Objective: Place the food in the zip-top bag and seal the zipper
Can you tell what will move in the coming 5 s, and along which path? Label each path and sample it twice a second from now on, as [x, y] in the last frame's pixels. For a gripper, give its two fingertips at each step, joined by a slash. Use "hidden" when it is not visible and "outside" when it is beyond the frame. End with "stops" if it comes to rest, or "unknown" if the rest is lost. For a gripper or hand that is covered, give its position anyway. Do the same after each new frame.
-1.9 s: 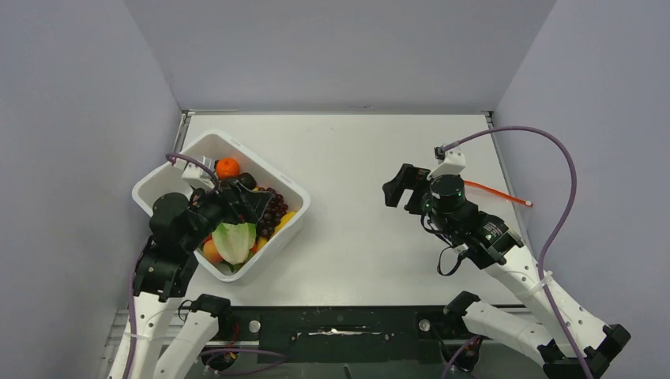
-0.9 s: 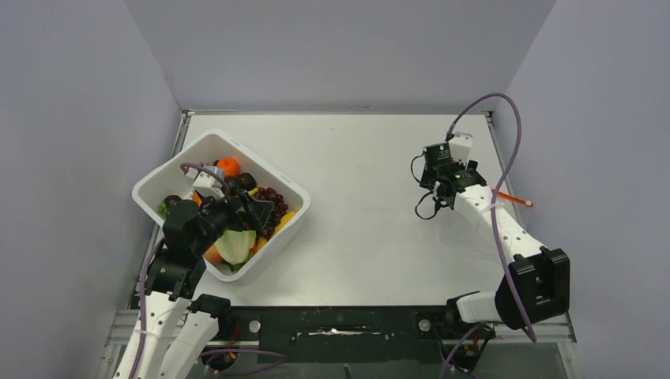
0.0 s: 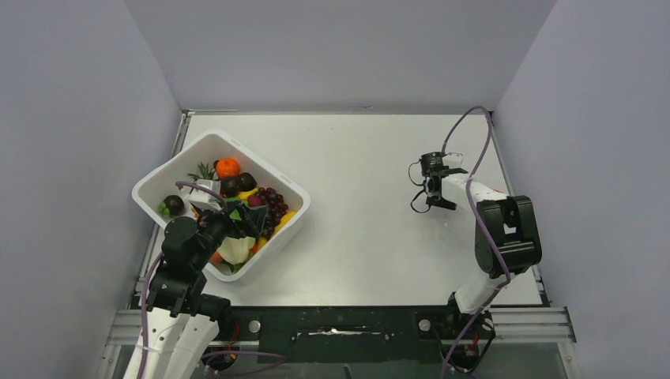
clear zip-top bag with orange zipper: [475, 217] [475, 217] [466, 214] [426, 206] [398, 210] [371, 238] [352, 255] [350, 261] [347, 255] [355, 230] [357, 219]
robot's left gripper: [238, 201]/[266, 206] [238, 202]/[266, 206] [238, 202]/[267, 206] [241, 202]/[269, 207] [256, 192]/[280, 207] [278, 200]/[292, 227] [293, 210]/[301, 237] [307, 221]/[309, 241] [311, 233]/[311, 233] [329, 218]/[329, 218] [336, 211]/[336, 211]
robot's right gripper: [443, 205]/[451, 206] [449, 212]/[451, 212] [441, 204]/[441, 204] [398, 202]/[398, 202] [381, 202]/[381, 202] [375, 227]/[375, 227] [362, 241]/[362, 241] [360, 248]/[360, 248] [369, 222]/[369, 222] [395, 192]/[407, 189] [395, 175]/[411, 182]

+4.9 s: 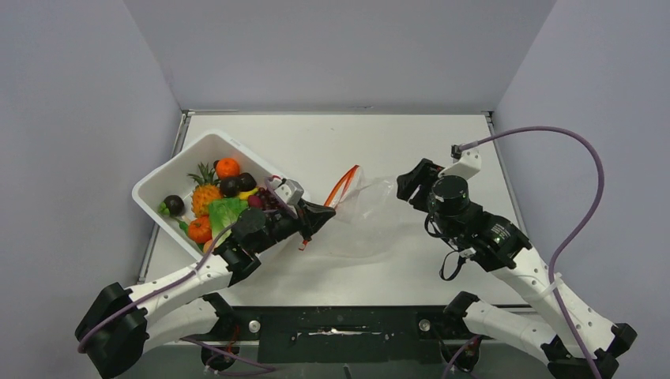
clear zip-top bag with orange zipper: [357, 219] [358, 220] [358, 215] [360, 209] [360, 206] [345, 202] [336, 191] [339, 188] [336, 186] [336, 189] [336, 192]
robot's left gripper: [335, 210]/[335, 210] [340, 213]/[340, 213] [338, 211]/[338, 211] [326, 207]/[333, 213] [329, 212]/[338, 220] [333, 215]/[333, 215] [335, 200]/[335, 200] [337, 191]/[337, 191] stops
robot's right gripper: [400, 178]/[419, 184] [356, 180]/[369, 187] [348, 189]/[350, 190] [356, 195]/[357, 195] [352, 202]/[353, 202] [352, 202]/[358, 200] [360, 197]/[378, 198] [353, 212]/[372, 210] [336, 208]/[359, 205] [354, 199]/[365, 197] [352, 196]/[366, 194]

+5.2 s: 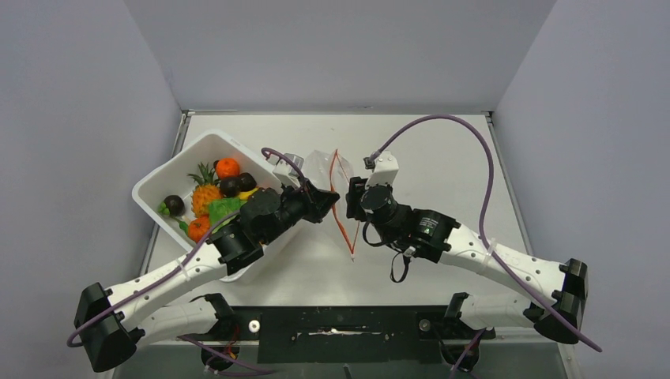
clear zip-top bag with orange zipper: [336, 193] [351, 192] [355, 195] [367, 196] [378, 199] [372, 200] [361, 203] [357, 202] [358, 200] [368, 199] [383, 200]
robot's left gripper: [338, 194]/[338, 194] [331, 197]/[331, 197] [336, 198]/[336, 198] [347, 195]/[350, 196] [358, 195]/[364, 200] [365, 192]/[371, 195] [354, 193]/[357, 194] [354, 200]/[356, 200] [342, 201]/[345, 201] [334, 196]/[347, 198] [288, 198]/[310, 199]
robot's right gripper: [351, 194]/[364, 192] [384, 179]/[386, 180] [380, 186]/[380, 186] [390, 187]/[390, 187] [385, 191]/[385, 191] [379, 193]/[379, 193] [362, 194]/[362, 194] [359, 190]/[359, 190] [366, 192]/[366, 192] [375, 191]/[375, 191] [400, 188]/[400, 188]

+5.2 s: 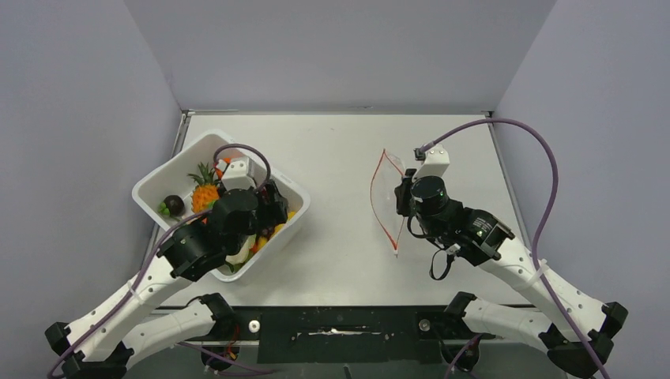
clear zip-top bag with orange zipper: [389, 201] [387, 204] [387, 204] [386, 205] [383, 205] [370, 205] [350, 203] [334, 201] stops
green lettuce head: [232, 231] [232, 231] [232, 231] [233, 221] [236, 206] [252, 186] [269, 175] [281, 160] [291, 157] [298, 162] [303, 167]
robot's left gripper: [259, 202]/[284, 200] [219, 213]/[245, 205] [219, 218]/[243, 208] [229, 216]/[237, 213] [228, 191]/[232, 189] [242, 176]/[245, 175] [262, 170]/[264, 171] [266, 155]/[267, 155] [295, 159]/[295, 160] [290, 161]/[291, 162] [292, 169]/[294, 170]
robot's right gripper: [398, 189]/[398, 189] [395, 193]/[395, 193] [396, 193]/[396, 193] [394, 193]/[394, 193] [391, 193]/[391, 193] [374, 198]/[375, 198] [358, 192]/[358, 192] [341, 189]/[341, 189] [327, 190]/[327, 190] [328, 186]/[328, 186] [333, 184]/[333, 184]

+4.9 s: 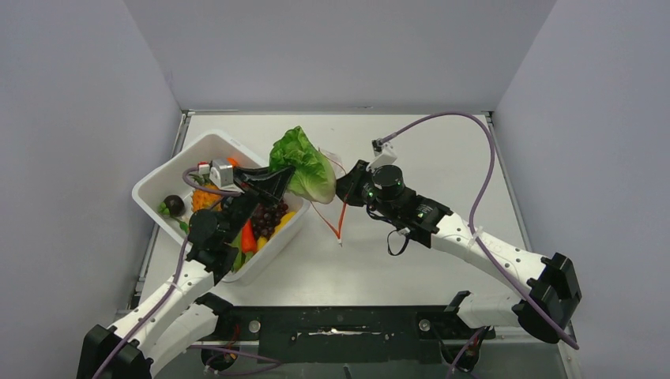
clear zip-top bag with orange zipper: [331, 202] [332, 203] [334, 205] [335, 206] [334, 209] [332, 211] [337, 213] [344, 218] [359, 218] [376, 212] [388, 204]
green lettuce head: [303, 166] [304, 169] [305, 172] [306, 175] [312, 183] [314, 190] [316, 199] [318, 203] [327, 212] [342, 220] [352, 208]
robot's left gripper: [290, 164]/[292, 165] [297, 176]/[299, 177] [300, 180]/[301, 181] [297, 175]/[299, 176] [306, 183]/[307, 185] [304, 191]/[305, 193] [309, 201]/[311, 203] [313, 198]/[314, 199] [313, 201]/[321, 207] [309, 191]/[319, 196] [307, 199]/[314, 200]
robot's right gripper: [332, 185]/[332, 185] [331, 184]/[334, 184] [336, 182]/[336, 182] [339, 182]/[339, 182] [337, 182]/[337, 182] [340, 182]/[340, 182] [333, 183]/[333, 183] [327, 184]/[327, 184] [326, 188]/[326, 188] [351, 193]/[351, 193] [366, 183]/[366, 183]

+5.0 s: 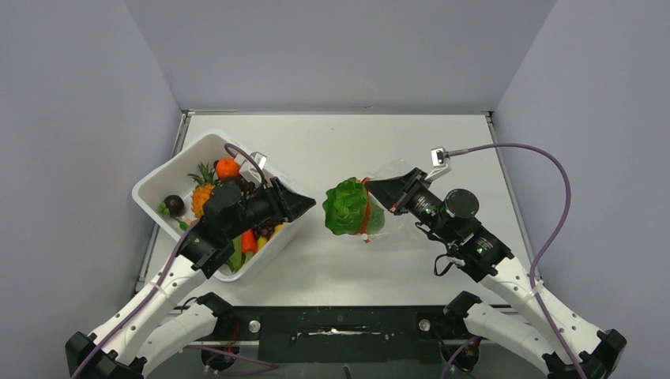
clear zip-top bag with orange zipper: [388, 203] [388, 188] [387, 179] [378, 177] [372, 177] [371, 178] [361, 192] [352, 206] [348, 209] [347, 215] [349, 216]
green lettuce head: [353, 207] [350, 195] [348, 185] [339, 184] [335, 186] [335, 187] [342, 203] [347, 218] [341, 226] [339, 230] [343, 231]
robot's left gripper: [307, 200]/[314, 200] [305, 200]/[310, 199] [308, 206]/[310, 204] [319, 205]/[321, 203] [326, 204]/[327, 202] [333, 205]/[334, 203] [333, 200]/[333, 200] [347, 191]/[347, 191] stops
robot's right gripper: [366, 183]/[366, 183] [365, 173]/[365, 173] [365, 159]/[365, 159] [353, 160]/[353, 160] [347, 162]/[347, 162] [347, 162]/[347, 162] [369, 174]/[369, 174] [373, 184]/[373, 184] [379, 188]/[381, 188] stops

